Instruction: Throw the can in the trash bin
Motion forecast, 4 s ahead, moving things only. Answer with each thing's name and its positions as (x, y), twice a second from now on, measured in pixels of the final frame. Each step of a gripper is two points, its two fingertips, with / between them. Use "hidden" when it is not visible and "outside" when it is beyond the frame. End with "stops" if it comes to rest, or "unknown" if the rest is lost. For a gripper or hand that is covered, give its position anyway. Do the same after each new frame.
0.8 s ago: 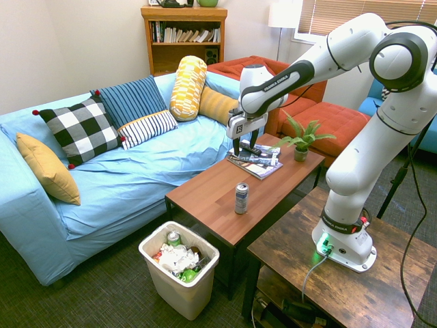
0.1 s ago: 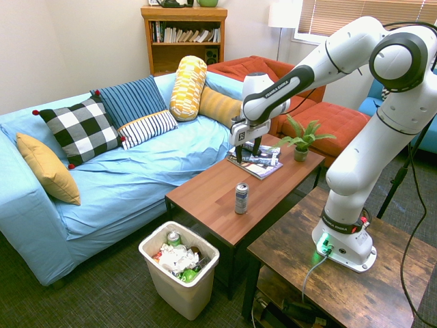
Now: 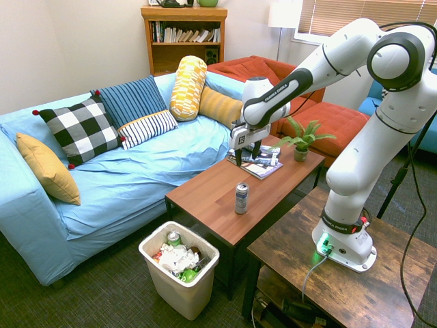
silver and blue drink can: (241, 198) (241, 198) (241, 198) (241, 198) (239, 198) (236, 197) (217, 209) (197, 222) (178, 235)
robot gripper: (239, 165)/(253, 158) (236, 185)/(250, 177) (237, 197)/(252, 189) (236, 201)/(251, 193) (234, 200)/(246, 192) (230, 198)/(241, 189) (212, 210)/(222, 202) (192, 224)/(201, 215) (172, 237)/(181, 229)

